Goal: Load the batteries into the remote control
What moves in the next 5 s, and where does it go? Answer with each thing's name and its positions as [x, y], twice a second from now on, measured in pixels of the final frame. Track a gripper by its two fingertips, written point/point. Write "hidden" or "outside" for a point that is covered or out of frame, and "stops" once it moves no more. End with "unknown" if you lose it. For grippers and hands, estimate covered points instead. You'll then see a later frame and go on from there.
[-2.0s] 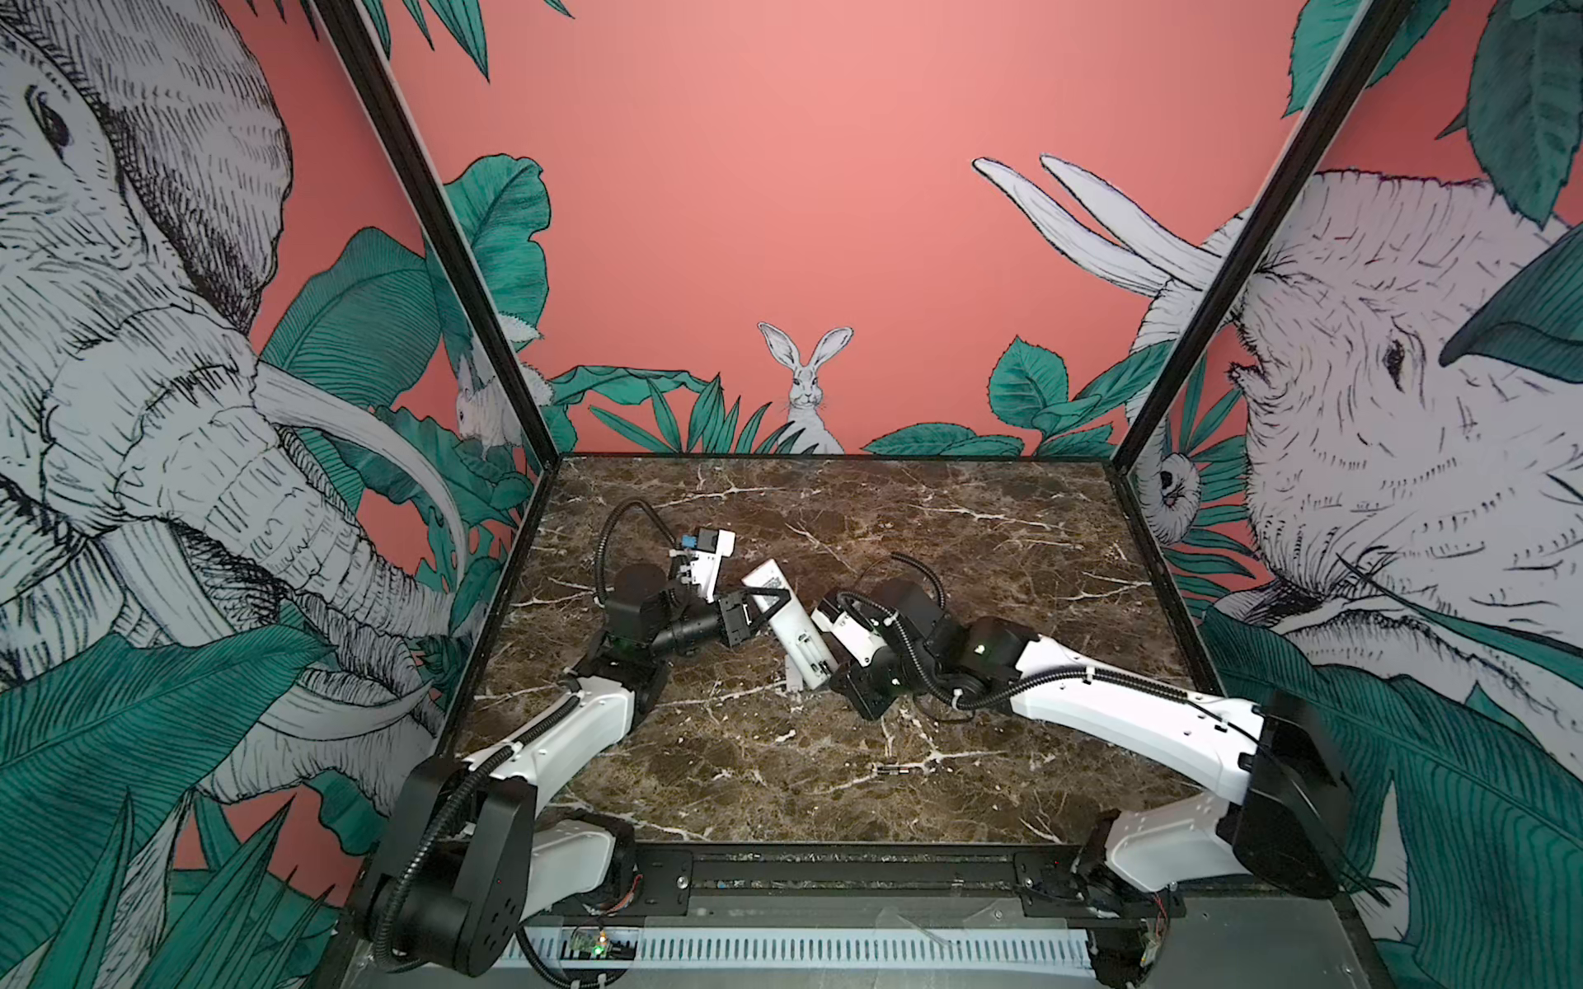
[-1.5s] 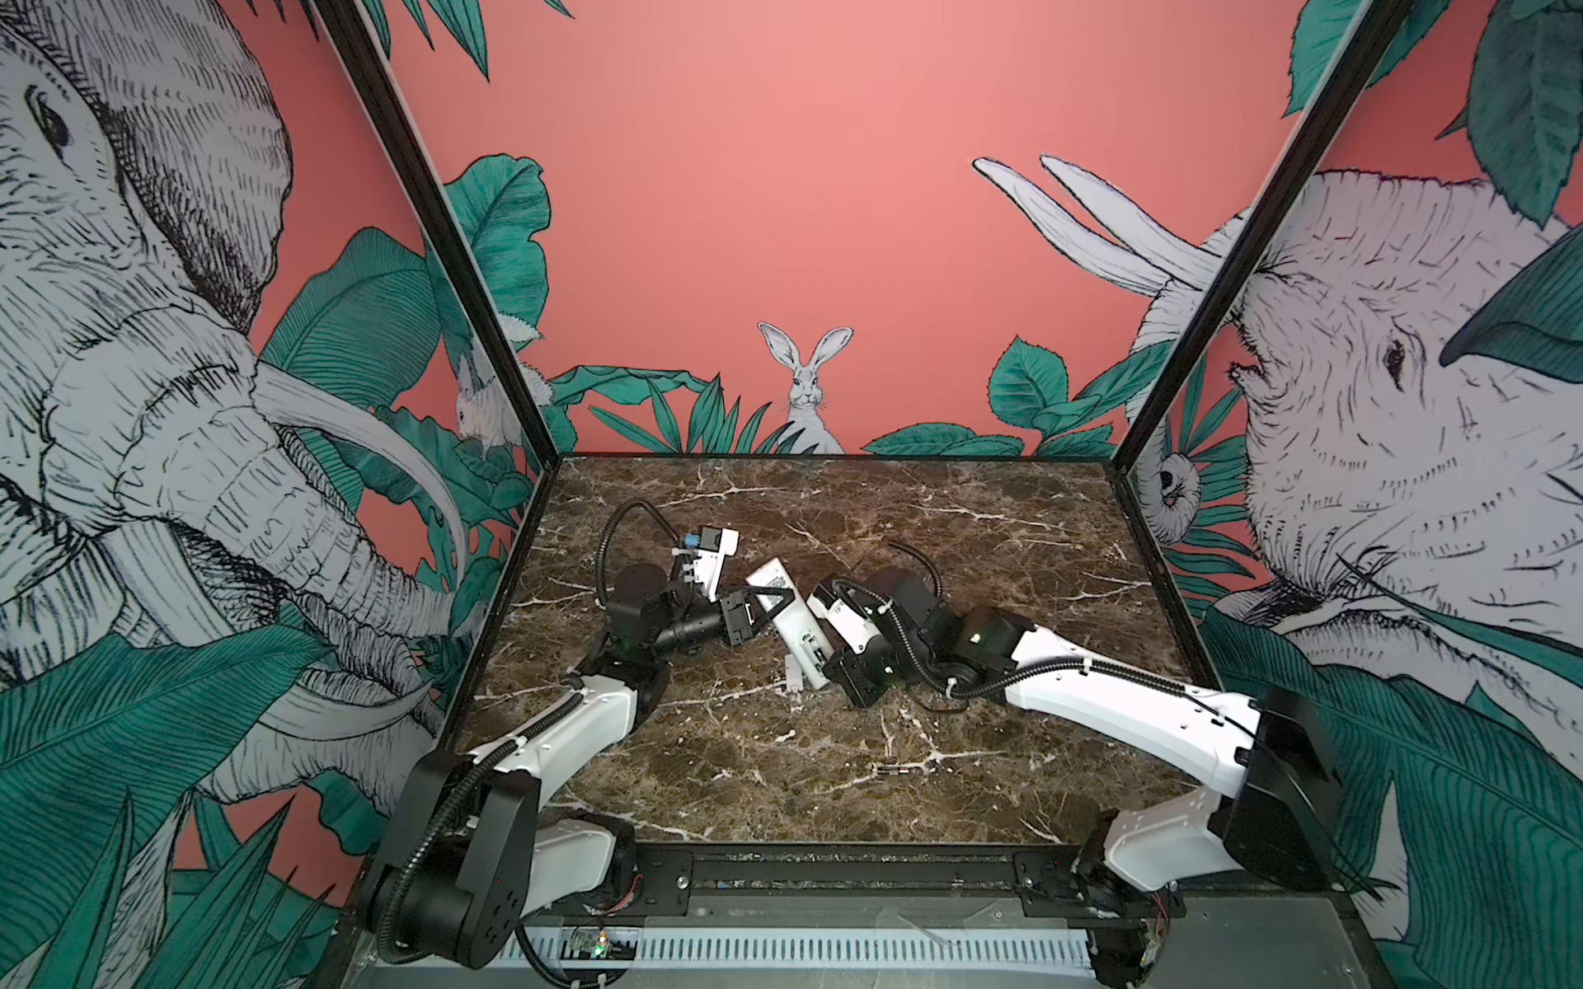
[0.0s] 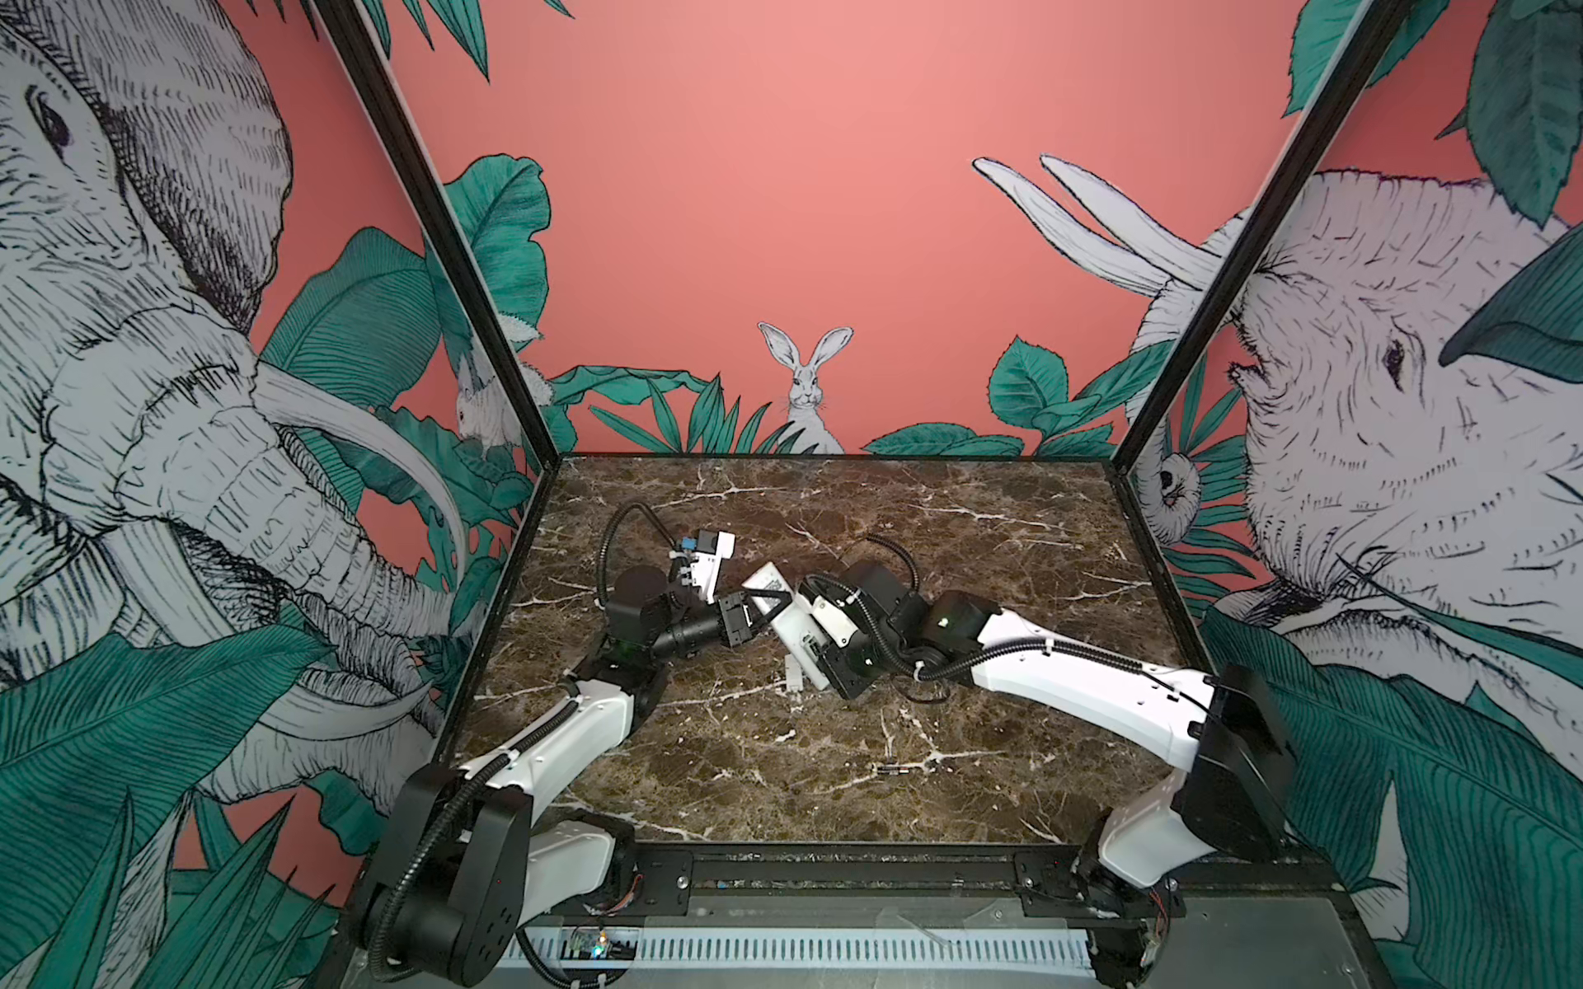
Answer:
right gripper: [809, 650]/[816, 660] [804, 653]/[811, 663] [800, 647]/[808, 657] [798, 645]/[806, 655] [797, 645]/[804, 655] [798, 644]/[805, 654] [800, 644]/[808, 654] [825, 643]/[832, 654] [864, 639]/[871, 651] [903, 635]/[910, 648] [945, 623]/[955, 635]

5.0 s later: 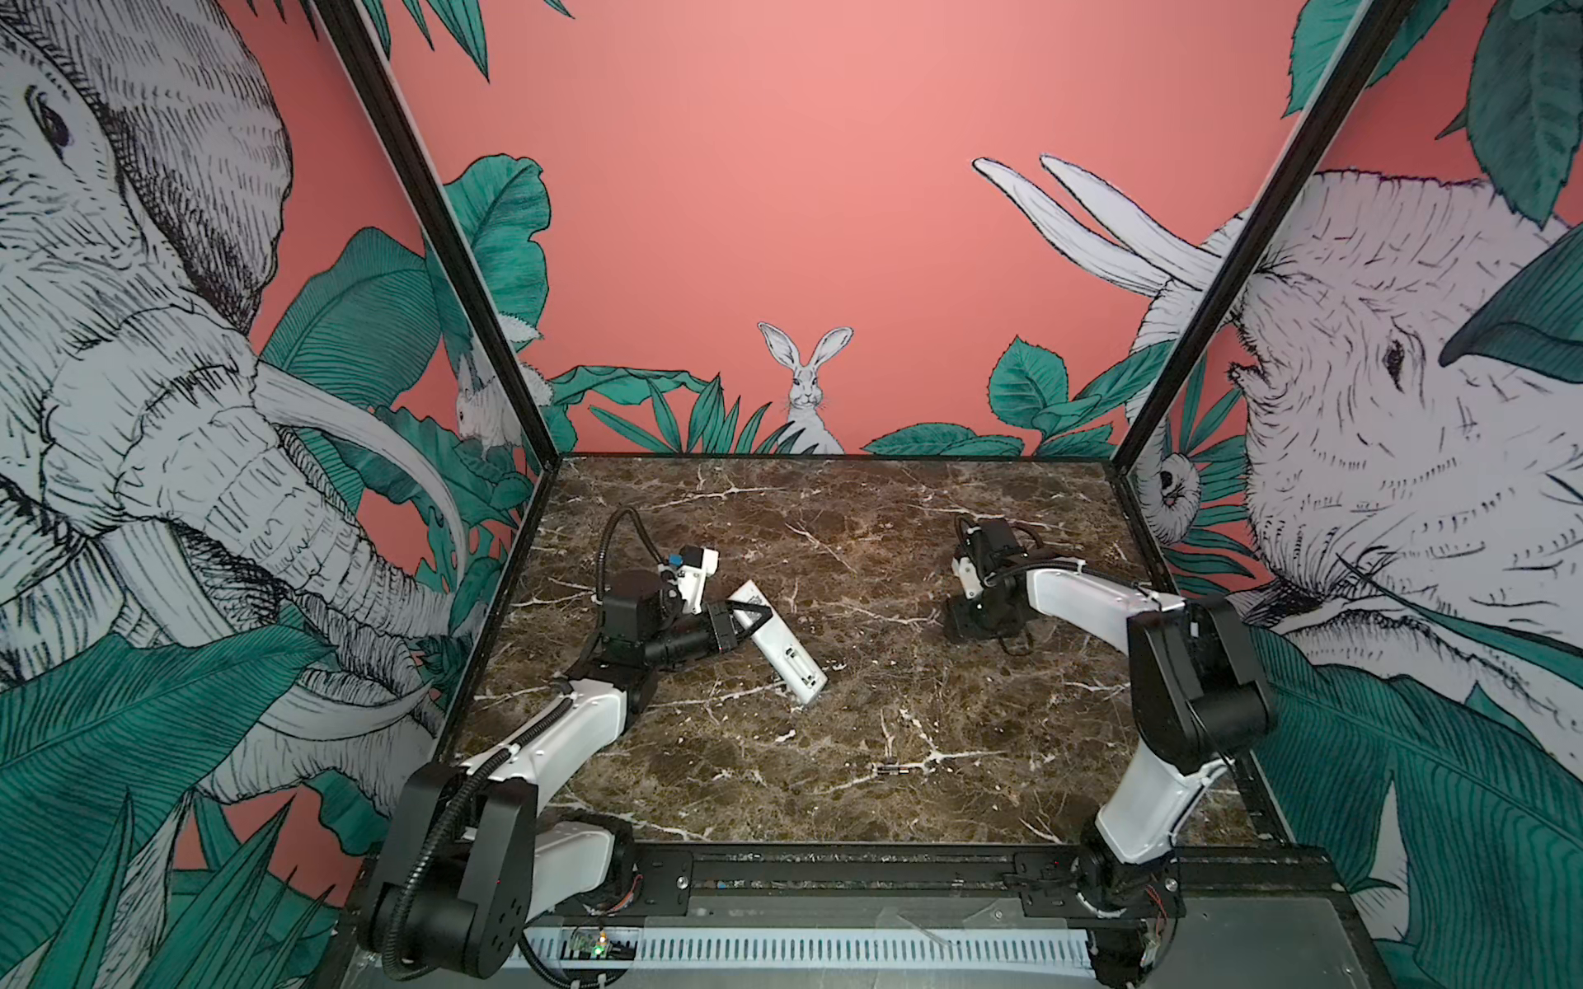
right gripper: [945, 623]/[955, 635] [937, 606]/[947, 618] [919, 647]/[931, 659] [927, 650]/[942, 663] [955, 653]/[967, 668] [951, 647]/[964, 662] [913, 636]/[925, 650] [882, 639]/[893, 650] [879, 651]/[889, 661] [881, 658]/[890, 668] [898, 682]/[908, 692]

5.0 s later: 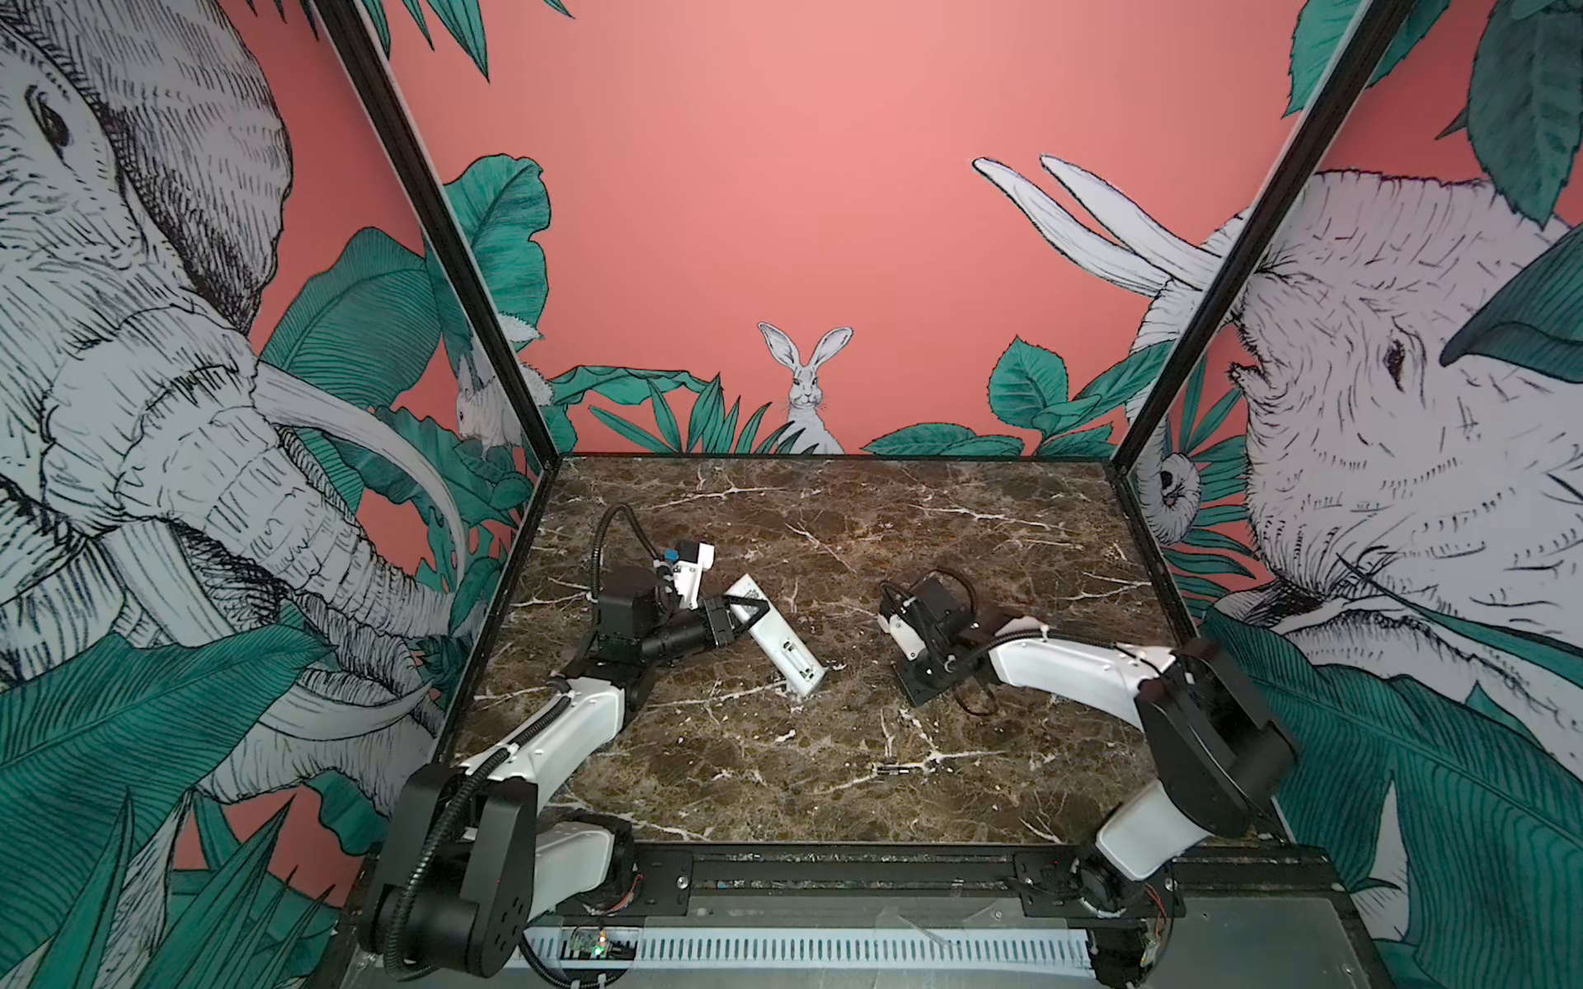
black battery: hidden [858, 685] [834, 670] [809, 655] [805, 652] [802, 648] stops
right gripper: [898, 682]/[908, 692] [856, 682]/[863, 692] [831, 670]/[839, 679] [806, 658]/[814, 665] [804, 653]/[812, 661] [802, 649]/[809, 656] stops

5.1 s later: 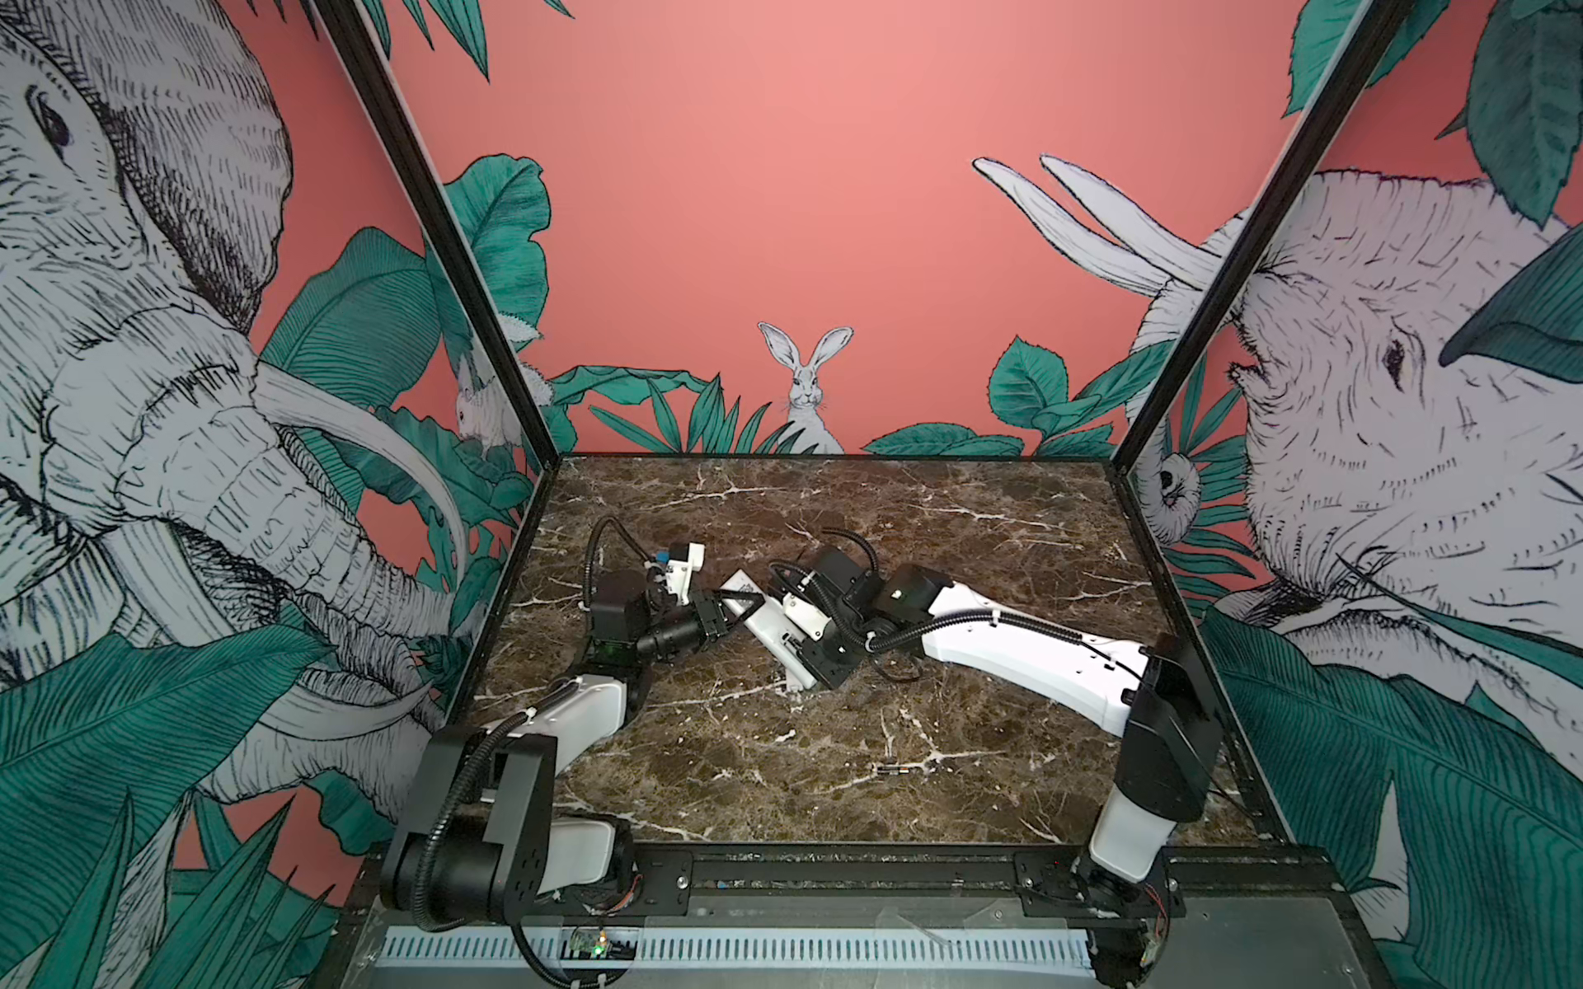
white remote control: [772, 630] [767, 630] [764, 628] [761, 623] [758, 620] [765, 628] [774, 634] [804, 649] stops
black battery: [791, 648] [789, 645] [787, 643] [783, 638] [781, 635] [789, 646] [796, 657] [824, 674] stops
left gripper: [764, 596]/[754, 608] [759, 596]/[749, 608] [757, 596]/[747, 608] [752, 593]/[744, 605] [749, 589]/[741, 602] [757, 594]/[747, 607] [764, 602]/[755, 614] [801, 617]/[792, 630] stops
right gripper: [791, 645]/[799, 653] [789, 643]/[796, 650] [787, 640]/[794, 648] [783, 636]/[791, 643] [781, 632]/[789, 640] [793, 640]/[800, 650] [810, 649]/[817, 659] [829, 670]/[834, 680] stops

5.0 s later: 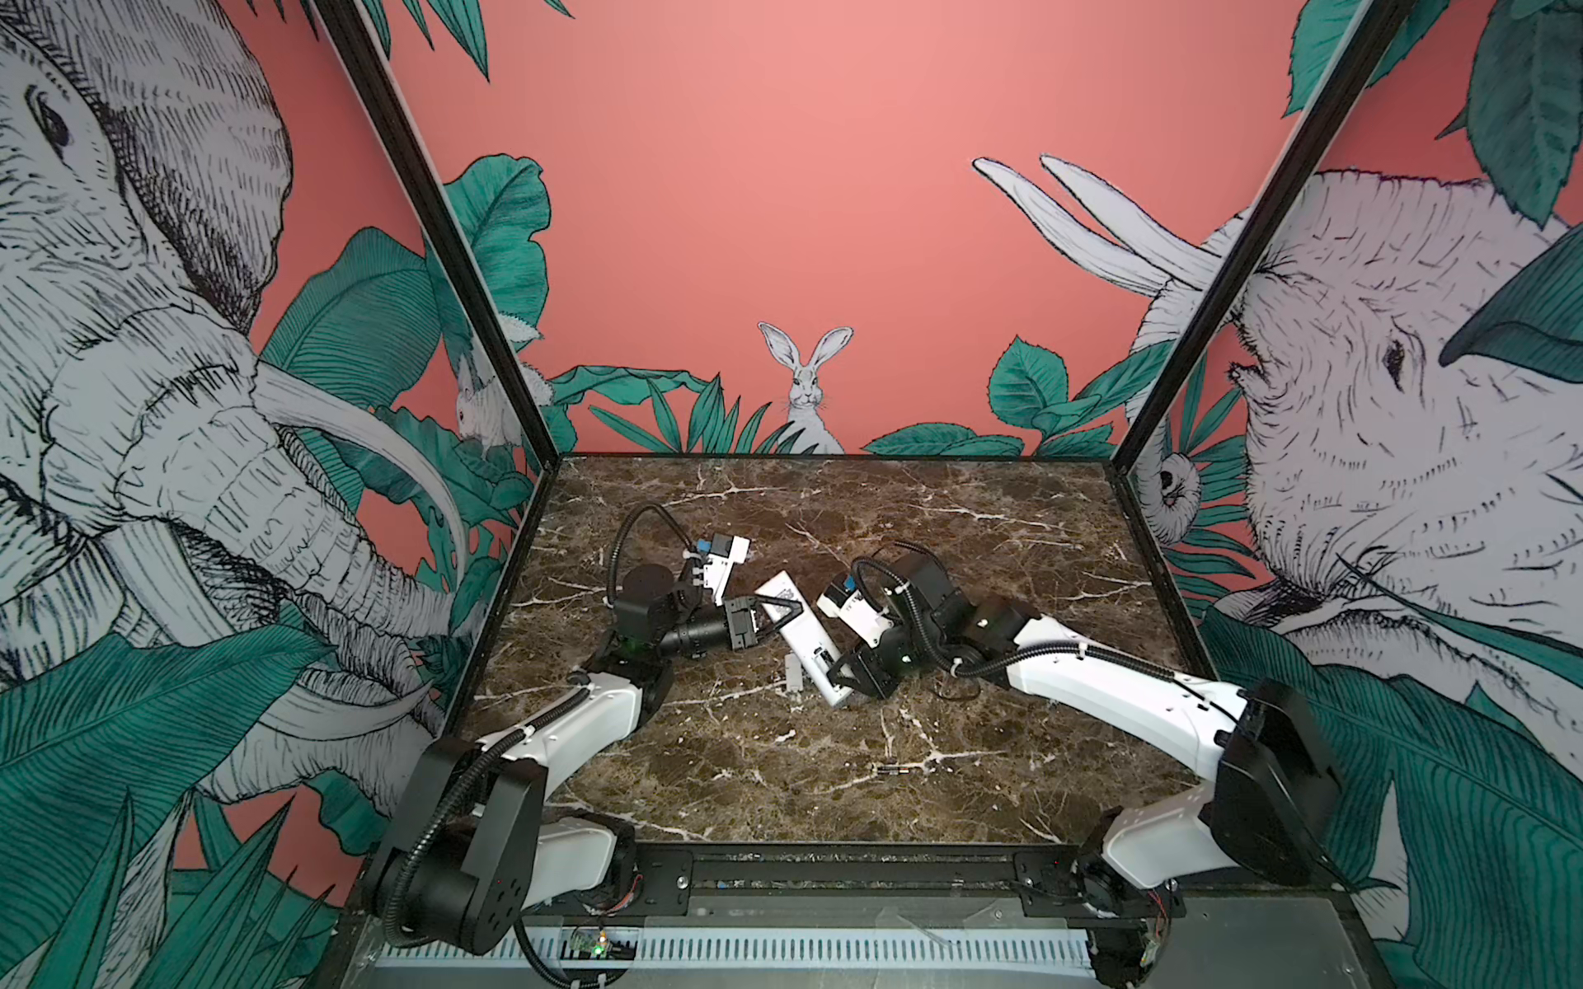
left gripper: [804, 606]/[794, 618] [804, 606]/[794, 618] [801, 606]/[791, 618] [801, 608]/[791, 620] [800, 610]/[790, 622] [783, 605]/[773, 617] [772, 599]/[762, 612] stops
right gripper: [826, 668]/[834, 677] [826, 668]/[834, 677] [841, 682]/[848, 692] [866, 732]/[875, 744] [873, 761]/[883, 771] [875, 771]/[887, 782] [875, 766]/[888, 779] [871, 754]/[883, 766] [870, 743]/[883, 755] [868, 734]/[881, 747] [846, 719]/[858, 732]

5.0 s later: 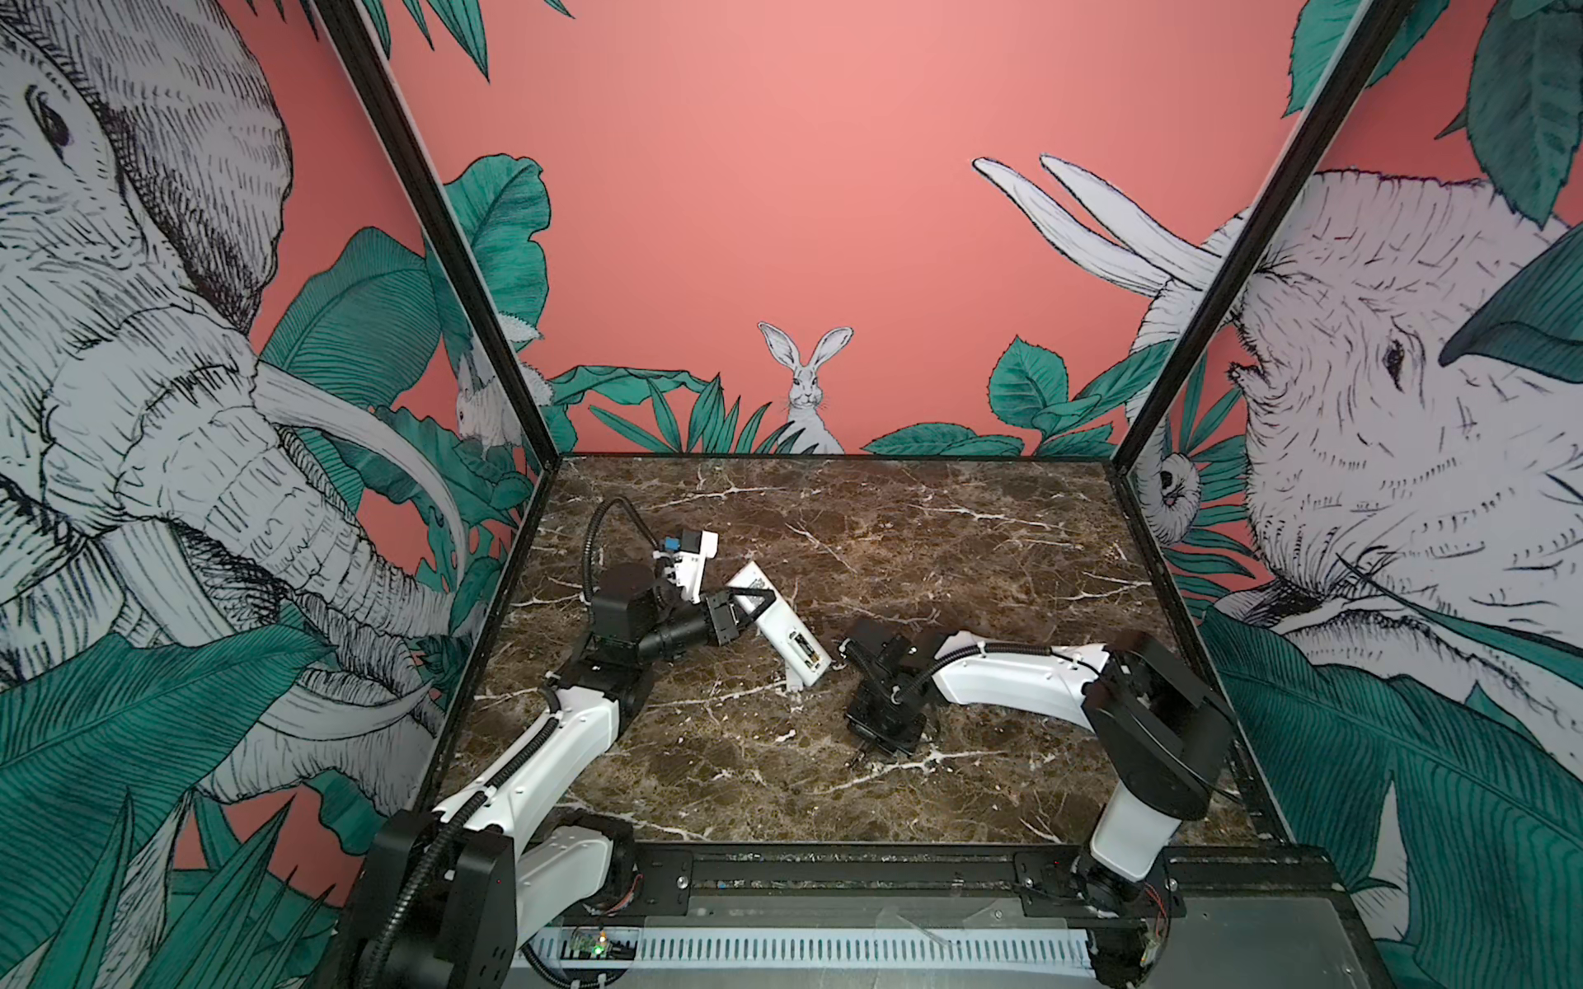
right gripper: [846, 719]/[858, 732] [836, 702]/[848, 715] [829, 712]/[841, 722] [822, 735]/[835, 747] [831, 739]/[843, 752] [865, 702]/[878, 712] [877, 694]/[889, 704] [888, 705]/[898, 715] stops

